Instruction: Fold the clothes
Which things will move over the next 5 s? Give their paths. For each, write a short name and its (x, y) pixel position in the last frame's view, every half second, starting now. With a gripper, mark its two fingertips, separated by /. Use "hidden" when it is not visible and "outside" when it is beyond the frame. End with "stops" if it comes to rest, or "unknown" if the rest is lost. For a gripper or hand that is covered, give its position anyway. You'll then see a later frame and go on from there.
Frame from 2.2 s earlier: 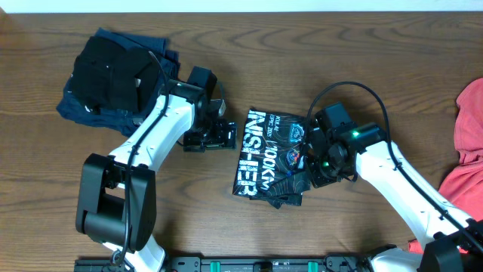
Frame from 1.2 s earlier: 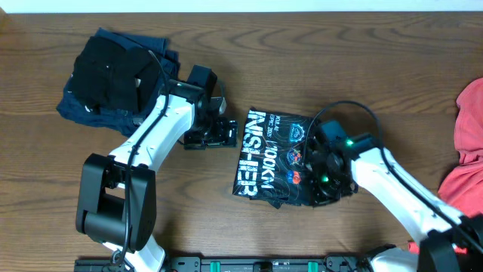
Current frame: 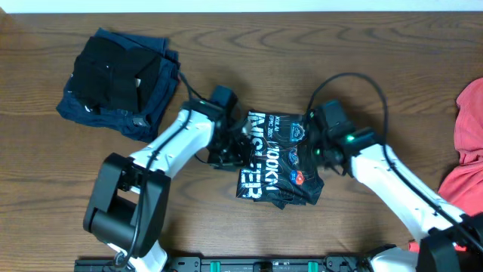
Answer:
black shirt with white lettering: (279, 159) (283, 163) (286, 167) (287, 168) (289, 168) (290, 169) (291, 169) (291, 169) (294, 169) (263, 121) (207, 30)
robot's left gripper: (243, 170)/(259, 170) (255, 180)/(255, 180) (249, 135)/(250, 135) (234, 137)/(243, 135) (253, 182)/(256, 182) (229, 166)/(241, 164) (226, 166)/(254, 160) (257, 176)/(281, 168) (273, 174)/(275, 174) (258, 129)/(259, 129) (188, 15)/(190, 15)
robot's right gripper: (303, 153)/(303, 153) (293, 131)/(293, 131) (315, 170)/(315, 170) (315, 137)/(315, 138) (312, 154)/(312, 154) (313, 156)/(313, 156) (305, 161)/(305, 161) (304, 167)/(304, 167) (305, 169)/(305, 169) (327, 153)/(327, 153) (330, 154)/(330, 154)

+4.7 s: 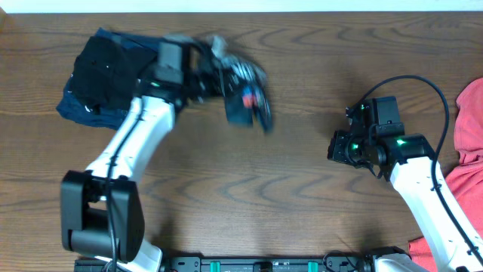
black shirt with white lettering: (243, 89) (172, 46) (118, 72) (114, 77) stops
robot's left gripper: (239, 66)/(240, 66) (138, 18)/(139, 18) (92, 95)/(101, 87) (49, 118)/(74, 91) (125, 122)/(166, 127) (101, 156)/(152, 156) stops
robot's right gripper: (329, 149)/(329, 149) (330, 157)/(330, 157) (329, 158)/(329, 158) (328, 157)/(328, 157) (331, 119)/(338, 117) (325, 137)/(362, 123) (326, 132)/(362, 119) (363, 150)/(414, 138) (346, 159)/(390, 151) (339, 157)/(380, 147) (339, 157)/(380, 147)

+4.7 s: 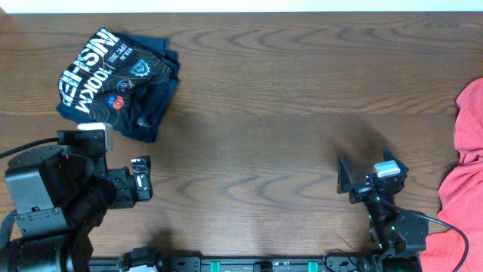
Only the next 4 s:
robot's left gripper: (99, 156)/(149, 156) (99, 156)/(149, 156) (79, 117)/(140, 122) (104, 136)/(159, 144) (131, 146)/(176, 155) (146, 151)/(186, 160) stops

